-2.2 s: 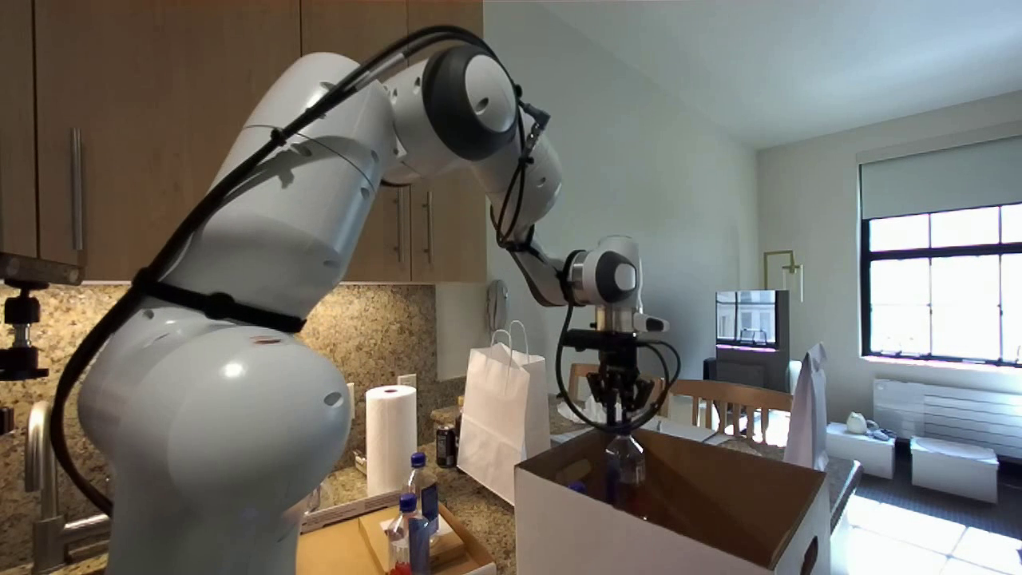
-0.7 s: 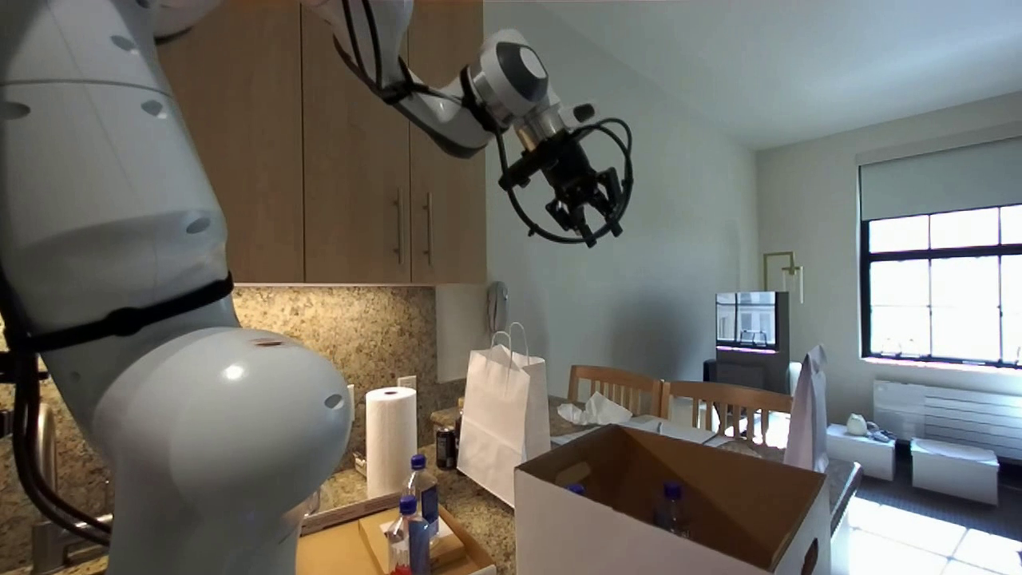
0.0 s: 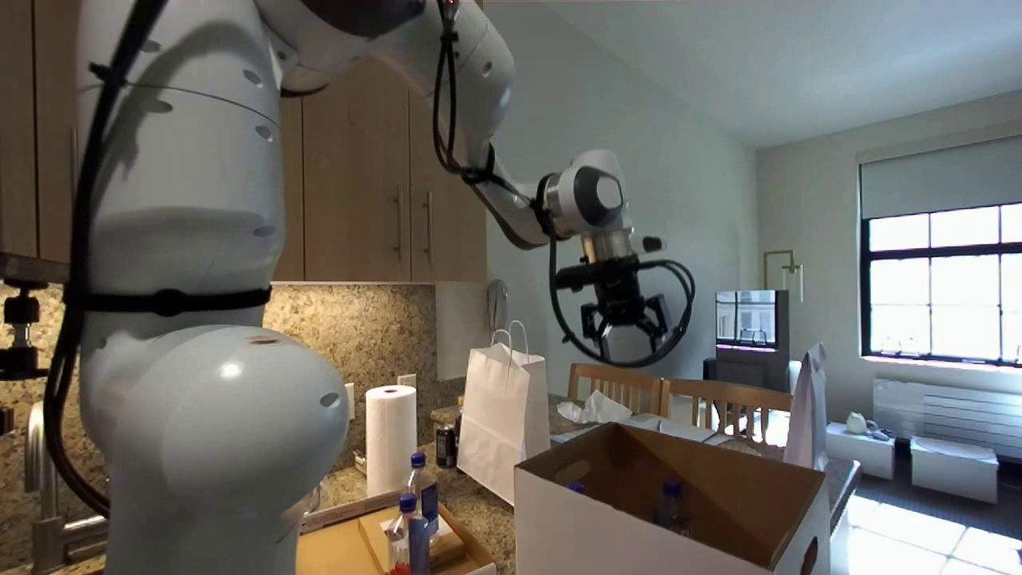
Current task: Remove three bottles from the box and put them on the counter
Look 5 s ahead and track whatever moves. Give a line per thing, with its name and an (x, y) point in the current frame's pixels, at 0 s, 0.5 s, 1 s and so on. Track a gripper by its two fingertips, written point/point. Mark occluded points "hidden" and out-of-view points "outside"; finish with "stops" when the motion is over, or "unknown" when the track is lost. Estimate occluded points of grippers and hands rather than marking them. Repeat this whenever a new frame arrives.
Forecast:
clear water bottle with blue cap: (671, 540) (671, 540) (671, 540) (671, 540) (671, 540) (671, 540) (671, 540) (671, 540) (675, 520) (686, 471) (666, 382)
gripper: (657, 357)/(610, 359) (646, 455)/(601, 450) (665, 481)/(617, 477) (687, 480)/(639, 475) (685, 480)/(639, 471) (683, 494)/(639, 480) (677, 496)/(653, 488) (676, 496)/(659, 490) (680, 486)/(663, 480) (694, 436)/(674, 434) (669, 338)/(650, 341)

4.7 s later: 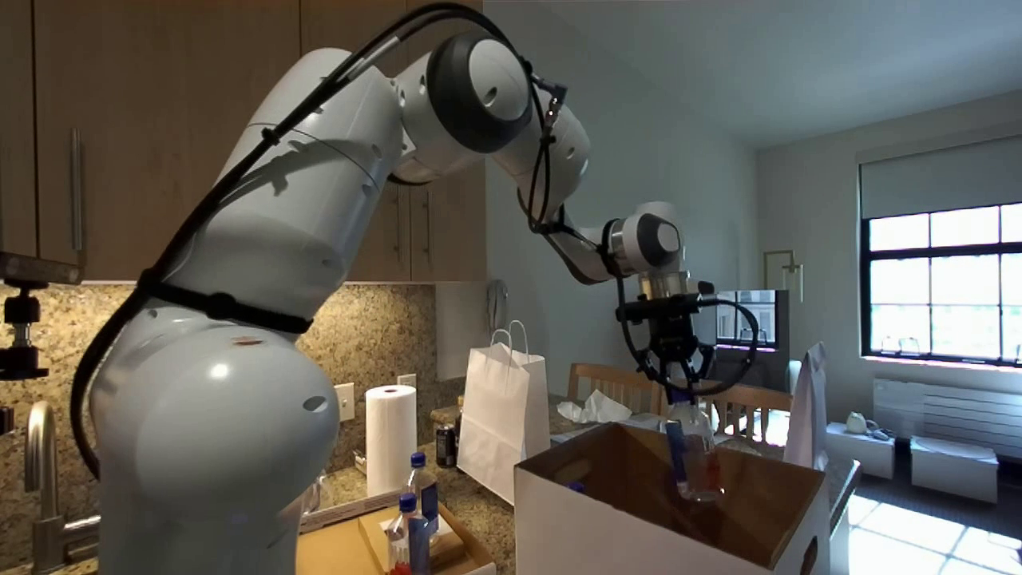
clear water bottle with blue cap: (691, 449) (651, 351) (572, 303) (516, 312) (495, 316) (483, 320) (423, 350) hidden (355, 463) (370, 472) (387, 470)
gripper: (693, 406)/(674, 406) (649, 309)/(631, 312) (572, 265)/(554, 270) (513, 277)/(495, 282) (489, 272)/(472, 275) (487, 281)/(469, 283) (412, 320)/(396, 322) (351, 358)/(336, 361) (356, 404)/(341, 406) (383, 442)/(368, 443) (397, 430)/(382, 430)

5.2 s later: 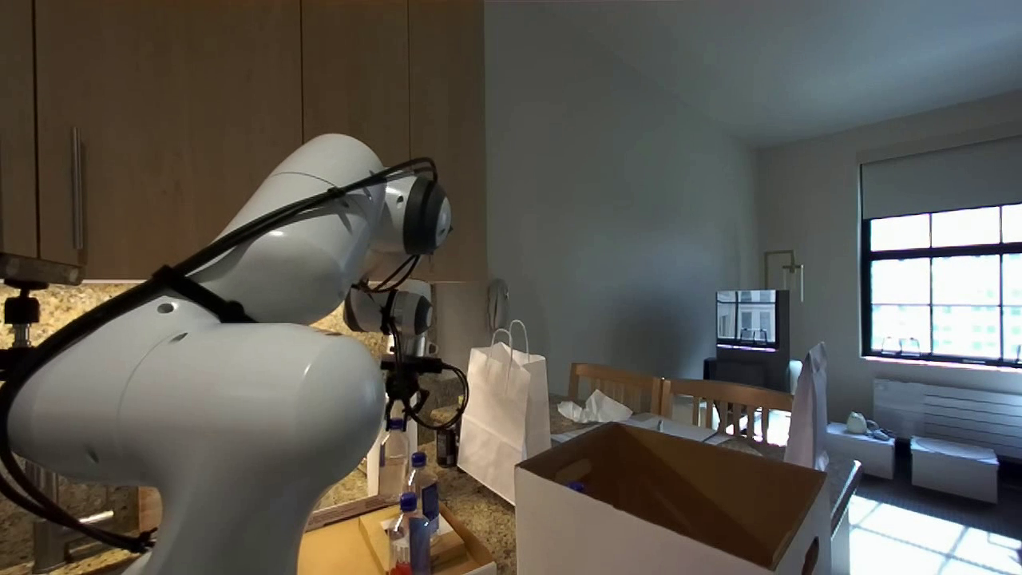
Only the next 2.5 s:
clear water bottle with blue cap: (393, 465) (395, 475) (398, 486) stops
gripper: (402, 431)/(388, 431) (411, 450)/(396, 450) (409, 421)/(382, 421) (421, 350)/(381, 355) (466, 285)/(423, 289) (564, 254)/(517, 260)

